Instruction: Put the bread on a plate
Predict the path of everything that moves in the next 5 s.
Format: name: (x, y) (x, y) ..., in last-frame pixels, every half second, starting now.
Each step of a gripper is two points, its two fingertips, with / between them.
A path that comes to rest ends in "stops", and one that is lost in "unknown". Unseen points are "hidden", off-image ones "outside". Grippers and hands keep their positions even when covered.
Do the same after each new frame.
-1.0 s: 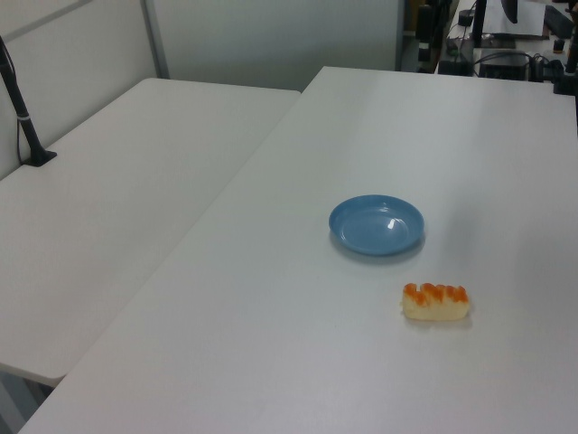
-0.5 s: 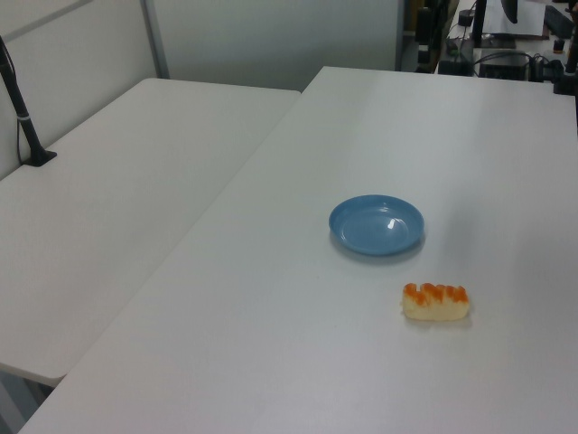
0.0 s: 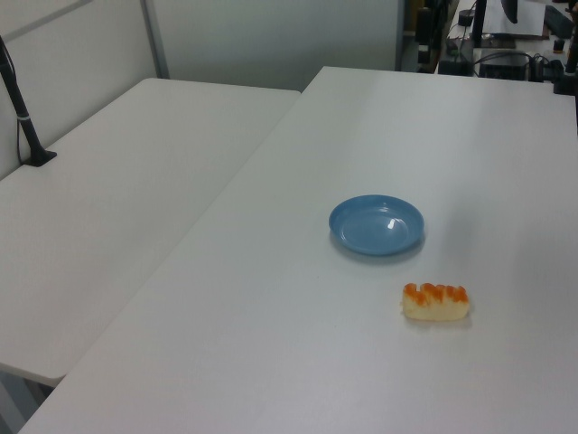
bread with orange topping: (435, 302) (435, 302) (435, 302) (435, 302) (435, 302) (435, 302) (432, 299) (421, 275) (394, 213) (371, 212) (369, 212)
gripper: (436, 52)/(425, 66) (435, 53)/(425, 67) (431, 70)/(423, 85) (434, 123)/(435, 142) (459, 213)/(468, 243) (453, 277)/(459, 315) (442, 290)/(443, 326) (433, 281)/(432, 305) (402, 206)/(399, 226) (382, 200)/(375, 221) (376, 180)/(365, 208)

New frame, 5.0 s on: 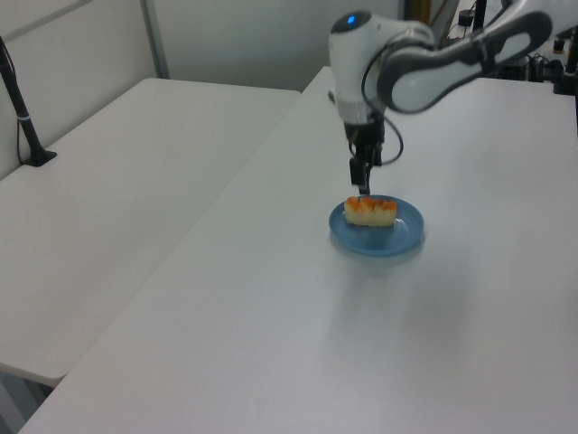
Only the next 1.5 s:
gripper: (377, 172)/(366, 198) (423, 72)/(411, 91) (440, 60)/(427, 76) (447, 53)/(436, 66)

